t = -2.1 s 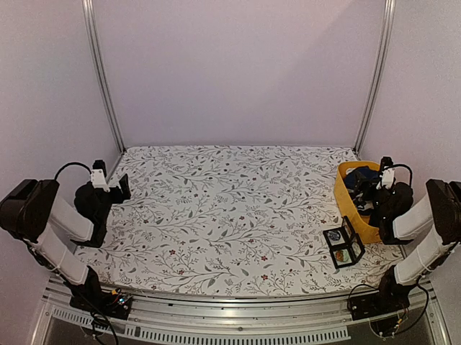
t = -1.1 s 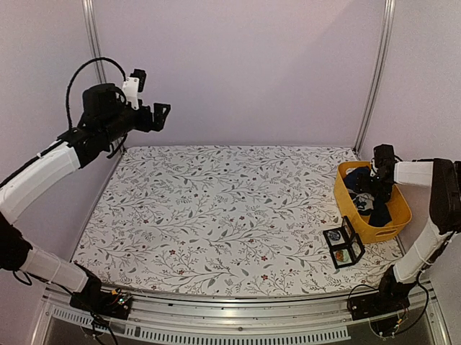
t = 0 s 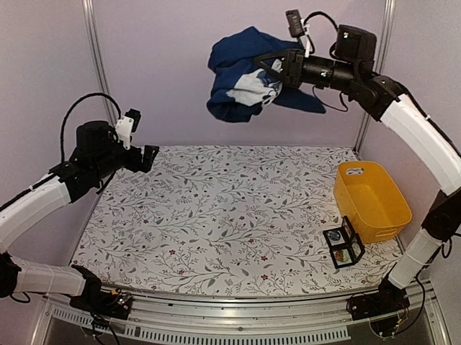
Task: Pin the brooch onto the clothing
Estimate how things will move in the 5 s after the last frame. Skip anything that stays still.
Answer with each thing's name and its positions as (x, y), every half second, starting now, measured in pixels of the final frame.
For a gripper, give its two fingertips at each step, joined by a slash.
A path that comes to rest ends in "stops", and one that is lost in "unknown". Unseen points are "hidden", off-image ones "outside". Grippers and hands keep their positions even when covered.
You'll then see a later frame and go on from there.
navy Mickey Mouse T-shirt: (252, 77) (208, 232) (208, 231) (210, 228) (208, 219) (197, 215) (230, 214) (236, 215) (234, 200) (230, 181) (227, 162)
robot's left gripper: (131, 139)/(158, 148) (131, 141)/(156, 150) (178, 213)/(193, 222) (173, 253)/(180, 256) (175, 160)/(175, 160) (212, 67)/(212, 67) (274, 126)/(275, 127) (253, 153)/(265, 167) (220, 258)/(232, 277) (197, 231)/(197, 232) (110, 127)/(110, 127)
robot's right gripper: (256, 60)/(257, 60) (248, 164)/(257, 166) (244, 187)/(255, 184) (244, 224)/(251, 222) (245, 201)/(245, 201) (183, 231)/(187, 213) (277, 173)/(294, 168) (308, 158)/(323, 160) (280, 178)/(292, 175) (293, 175)/(293, 175) (319, 108)/(319, 108)

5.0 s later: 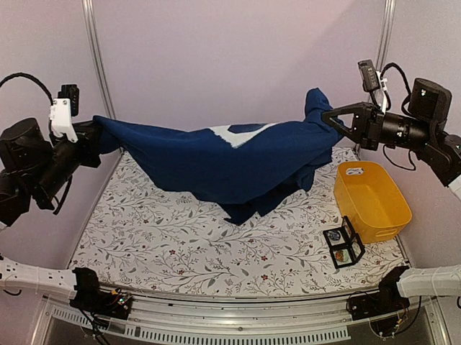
navy Mickey Mouse T-shirt: (227, 161) (216, 210) (222, 215) (226, 219) (226, 219) (232, 212) (239, 193) (224, 174) (230, 147) (240, 133) (239, 183)
robot's left gripper: (106, 123)/(106, 123) (153, 151)/(158, 153) (177, 175)/(191, 184) (182, 222)/(193, 234) (179, 225)/(184, 230) (180, 211)/(180, 211) (150, 132)/(151, 132) (146, 180)/(146, 180) (152, 87)/(152, 87) (148, 101)/(148, 101) (156, 207)/(156, 207)
robot's right gripper: (320, 116)/(320, 116) (284, 190)/(286, 191) (297, 173)/(307, 175) (272, 179)/(282, 178) (270, 198)/(279, 196) (283, 195)/(283, 195) (292, 104)/(293, 104) (294, 162)/(294, 162) (287, 74)/(287, 74) (292, 69)/(294, 69) (301, 206)/(311, 209)

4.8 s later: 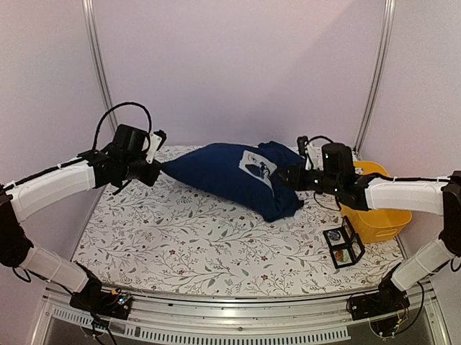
navy Mickey Mouse T-shirt: (242, 176) (235, 191) (235, 190) (235, 191) (235, 192) (236, 193) (241, 198) (243, 202) (242, 202) (243, 202) (235, 208)
robot's left gripper: (155, 166)/(155, 166) (153, 208)/(153, 208) (149, 203)/(149, 203) (149, 203)/(149, 203) (149, 203)/(149, 203) (148, 202)/(148, 202) (146, 199)/(147, 199) (146, 198)/(146, 198) (146, 198)/(146, 198) (138, 183)/(138, 183) (139, 164)/(139, 164)
robot's right gripper: (277, 170)/(286, 171) (294, 181)/(306, 183) (301, 201)/(309, 200) (301, 211)/(307, 210) (302, 219)/(312, 216) (302, 222)/(306, 221) (298, 259)/(298, 259) (295, 266)/(313, 262) (291, 267)/(299, 265) (304, 240)/(304, 240) (317, 186)/(317, 186)

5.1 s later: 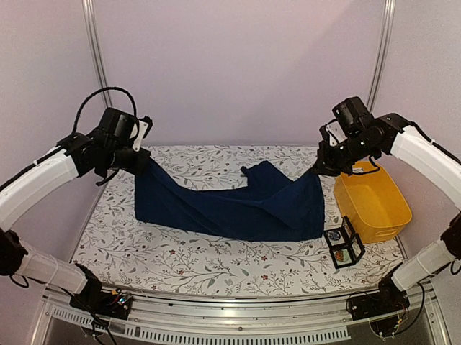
navy Mickey Mouse T-shirt: (234, 209) (250, 124) (266, 135) (241, 212) (242, 217) (245, 217) (242, 219) (234, 223) stops
robot's left gripper: (143, 159)/(143, 159) (142, 48)/(142, 48) (164, 149)/(164, 149) (152, 223)/(152, 223) (161, 233)/(161, 233) (180, 230)/(180, 230) (163, 242)/(163, 242) (132, 281)/(133, 282) (151, 254)/(162, 259) (159, 215)/(168, 215) (156, 216)/(164, 215)
robot's right gripper: (313, 172)/(313, 172) (335, 35)/(335, 35) (330, 114)/(330, 114) (321, 232)/(321, 232) (320, 240)/(320, 240) (319, 232)/(319, 232) (320, 231)/(320, 231) (314, 236)/(314, 236) (309, 212)/(318, 211) (288, 273)/(297, 269) (287, 295)/(287, 295)

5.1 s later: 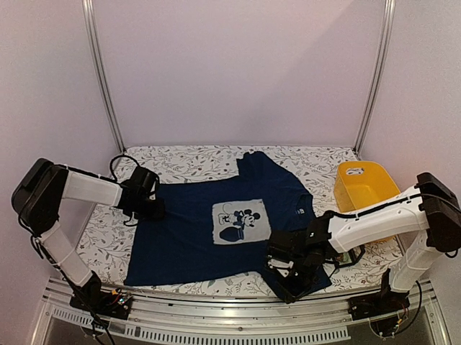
navy Mickey Mouse T-shirt: (232, 226) (232, 226) (232, 227) (230, 222) (229, 219) stops
robot's left gripper: (156, 214)/(164, 213) (154, 212)/(162, 211) (156, 206)/(164, 205) (157, 199)/(164, 198) (156, 191)/(163, 189) (144, 218)/(152, 215) (138, 234)/(145, 229) (133, 227)/(142, 222) (158, 175)/(165, 172) stops
robot's right gripper: (287, 303)/(287, 303) (271, 303)/(277, 299) (288, 195)/(293, 195) (293, 180)/(297, 180) (291, 170)/(295, 170) (276, 161)/(276, 161) (272, 168)/(272, 168) (275, 157)/(275, 157) (267, 158)/(267, 158) (280, 265)/(280, 265) (302, 293)/(302, 293)

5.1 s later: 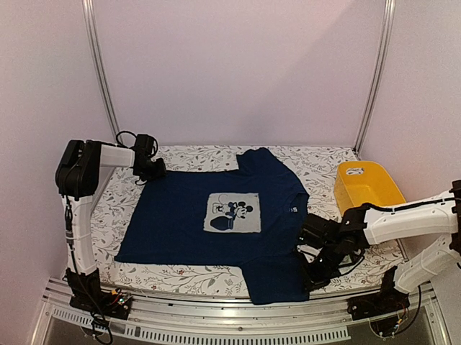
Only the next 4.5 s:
robot's left gripper: (157, 176)/(164, 173) (150, 149)/(172, 144) (160, 164)/(185, 163) stops
robot's right gripper: (303, 292)/(303, 292) (318, 224)/(329, 222) (331, 235)/(338, 231) (327, 240)/(333, 236) (332, 237)/(336, 234) (334, 234)/(338, 231) (333, 235)/(338, 230) (335, 234)/(337, 231) (336, 229)/(338, 227) (336, 229)/(338, 227)

